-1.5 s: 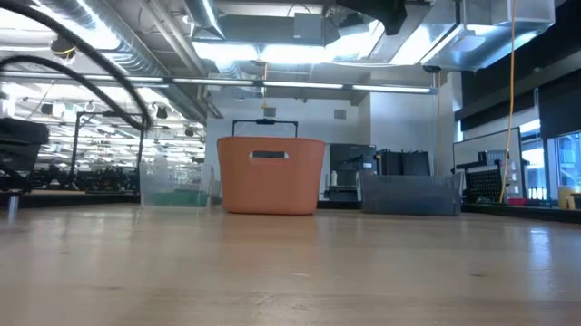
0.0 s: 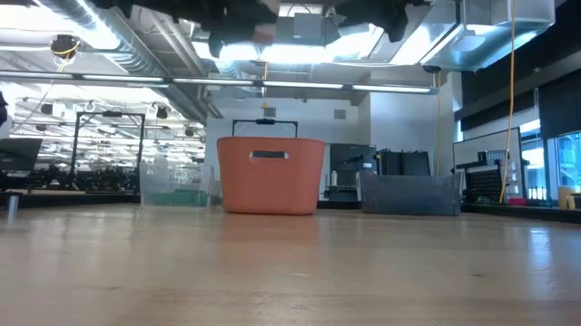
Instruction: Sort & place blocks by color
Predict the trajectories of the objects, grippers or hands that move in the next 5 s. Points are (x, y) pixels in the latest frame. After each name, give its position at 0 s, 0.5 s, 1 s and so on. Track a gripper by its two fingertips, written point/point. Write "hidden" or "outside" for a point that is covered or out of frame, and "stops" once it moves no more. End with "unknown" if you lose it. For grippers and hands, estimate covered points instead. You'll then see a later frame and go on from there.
robot's left gripper: (275, 30)/(278, 21) (280, 122)/(284, 121) (270, 171)/(276, 171) (268, 111)/(277, 105) outside outside outside (154, 40)/(154, 40) (147, 86)/(147, 86) stops
robot's right gripper: outside/(336, 10) outside/(337, 16) outside/(337, 16) outside/(337, 15) outside/(337, 15) outside/(336, 13) outside/(336, 13) outside/(337, 15) outside/(342, 4) (389, 15)/(389, 18) (451, 45)/(451, 45)

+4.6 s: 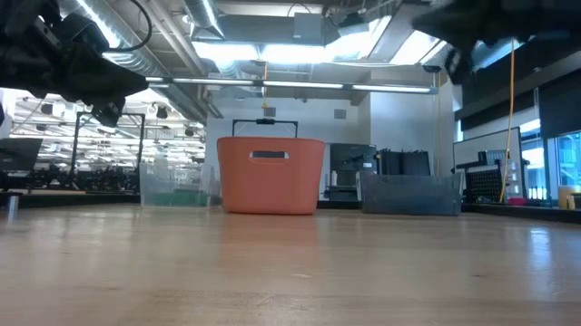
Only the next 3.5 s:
robot's right gripper: (407, 23)/(407, 24) (456, 45)/(456, 45) (468, 77)/(468, 77) (471, 76)/(471, 76) stops

